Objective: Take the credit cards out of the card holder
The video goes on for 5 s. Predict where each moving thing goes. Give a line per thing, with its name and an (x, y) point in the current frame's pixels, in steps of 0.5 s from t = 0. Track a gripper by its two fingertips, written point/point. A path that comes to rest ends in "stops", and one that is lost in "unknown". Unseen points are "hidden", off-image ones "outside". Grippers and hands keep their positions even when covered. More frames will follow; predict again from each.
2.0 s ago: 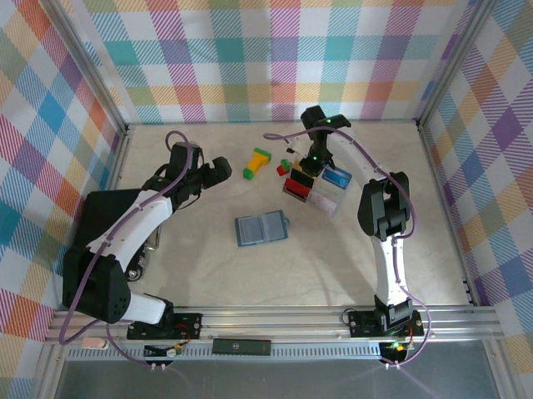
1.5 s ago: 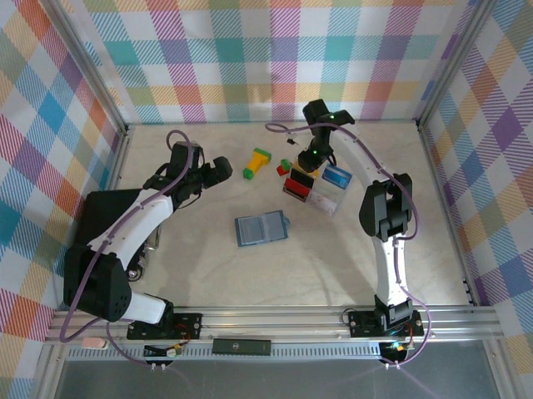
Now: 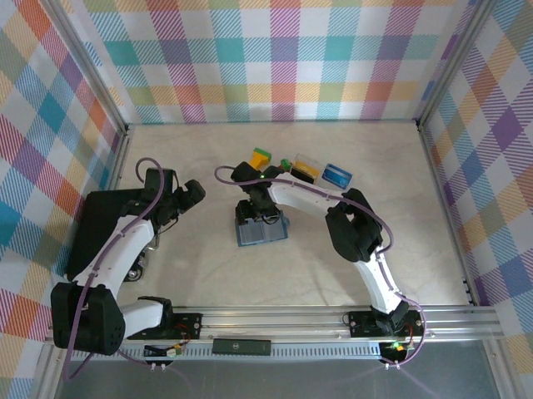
robot's left gripper: (172, 206)/(198, 192) (172, 205)/(199, 192) (176, 206)/(202, 194) (193, 212)/(214, 200) (224, 221)/(235, 215) (245, 222)/(246, 222) (246, 226)/(246, 226) (246, 226)/(247, 226) (245, 222)/(248, 220) (218, 222)/(223, 219) (215, 223)/(219, 220)
robot's right gripper: (245, 223)/(263, 219) (247, 228)/(265, 225) (248, 229)/(263, 226) (253, 228)/(263, 227) (256, 227)/(263, 226) (256, 227)/(263, 226) (260, 224)/(269, 224) (280, 212)/(290, 211) (268, 206)/(277, 206) (246, 224)/(255, 221) (245, 233)/(254, 229)

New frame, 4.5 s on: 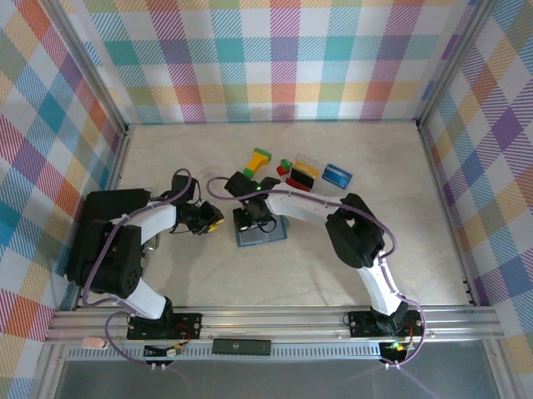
robot's left gripper: (218, 222)/(222, 219) (215, 223)/(219, 220) (215, 224)/(219, 220) (215, 224)/(220, 220) (215, 223)/(219, 220) (216, 222)/(221, 219) (223, 221)/(229, 217) (231, 221)/(237, 218) (230, 222)/(236, 218) (245, 218)/(249, 216) (250, 221)/(252, 220)
robot's right gripper: (244, 226)/(254, 223) (245, 233)/(254, 229) (246, 232)/(255, 229) (247, 231)/(256, 228) (252, 229)/(256, 228) (265, 222)/(270, 220) (284, 221)/(292, 220) (281, 226)/(290, 226) (275, 229)/(284, 228) (273, 217)/(280, 217) (266, 226)/(272, 226)

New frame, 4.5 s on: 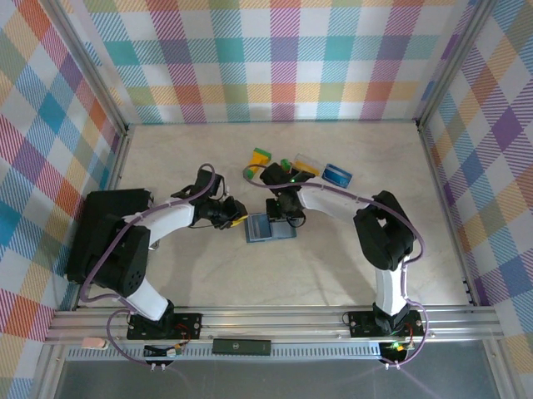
robot's left gripper: (243, 218)/(248, 215) (250, 221)/(252, 220) (240, 219)/(243, 217) (247, 224)/(249, 223) (248, 226)/(249, 226) (248, 226)/(248, 226) (248, 226)/(248, 226) (248, 226)/(248, 226) (248, 226)/(248, 226) (253, 221)/(255, 220) (253, 226)/(254, 225)
robot's right gripper: (274, 219)/(283, 218) (267, 225)/(272, 224) (259, 227)/(264, 227) (266, 224)/(271, 224) (265, 222)/(269, 222) (265, 223)/(269, 224) (266, 224)/(266, 224) (268, 224)/(269, 224) stops

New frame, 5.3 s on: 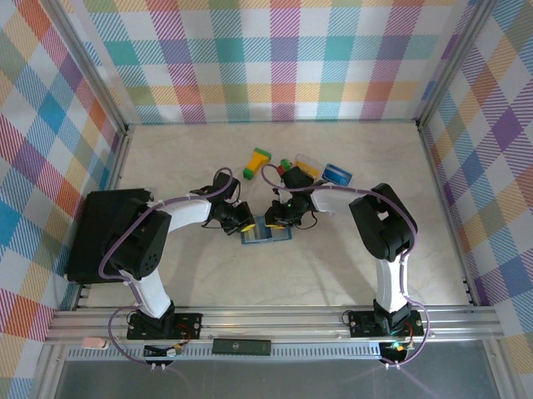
blue credit card: (262, 228) (265, 223) (268, 217) (269, 205) (270, 189) (270, 180) (274, 172) (300, 157) (325, 164) (335, 171) (336, 174)
robot's left gripper: (253, 226)/(254, 225) (252, 225)/(256, 224) (253, 221)/(260, 217) (253, 203)/(263, 194) (267, 183)/(270, 180) (268, 173)/(268, 173) (264, 176)/(266, 174) (213, 179)/(230, 174) (189, 183)/(218, 177) (193, 184)/(222, 178) (196, 183)/(224, 177)
robot's right gripper: (266, 225)/(271, 225) (270, 225)/(270, 225) (277, 217)/(277, 217) (277, 198)/(277, 199) (278, 183)/(278, 183) (275, 180)/(276, 182) (273, 181)/(273, 181) (304, 160)/(304, 160) (327, 166)/(327, 166) (341, 168)/(341, 168) (342, 174)/(342, 174)

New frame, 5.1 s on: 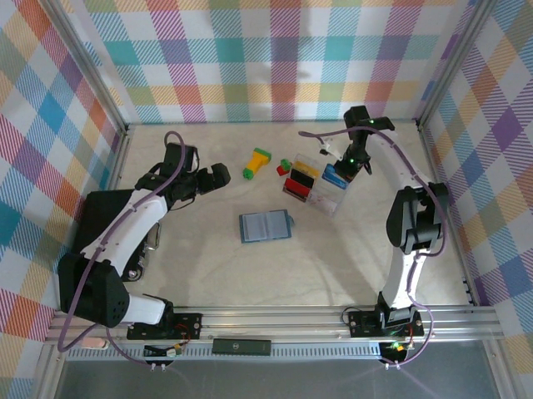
robot's left gripper: (197, 184)/(225, 177) (201, 185)/(228, 178) (202, 185)/(229, 177) (196, 190)/(223, 181) (186, 200)/(213, 189) (177, 204)/(204, 192) (180, 205)/(206, 192) (181, 205)/(207, 193) (186, 206)/(210, 194) (212, 210)/(221, 204) (246, 220)/(247, 219)
robot's right gripper: (342, 174)/(342, 174) (341, 174)/(342, 173) (339, 174)/(342, 169) (333, 165)/(348, 156) (299, 200)/(317, 199) (255, 223)/(273, 219) (250, 226)/(269, 222) (252, 225)/(268, 222) (257, 224)/(268, 221) (261, 222)/(269, 221) (262, 222)/(270, 221)

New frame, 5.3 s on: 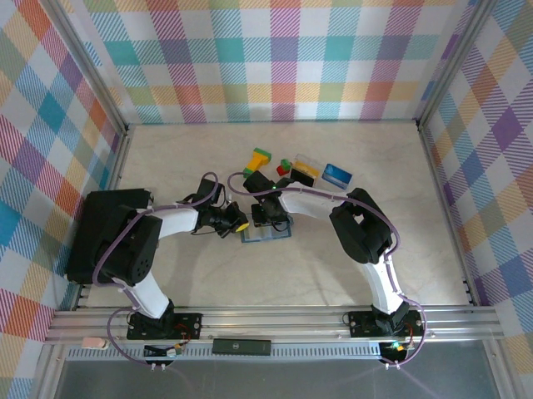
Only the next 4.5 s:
robot's right gripper: (262, 222)/(270, 221) (273, 219)/(284, 217) (283, 202)/(294, 201) (264, 217)/(269, 217) (265, 229)/(269, 230) (264, 233)/(267, 234) (263, 232)/(266, 233) (264, 224)/(266, 225) stops

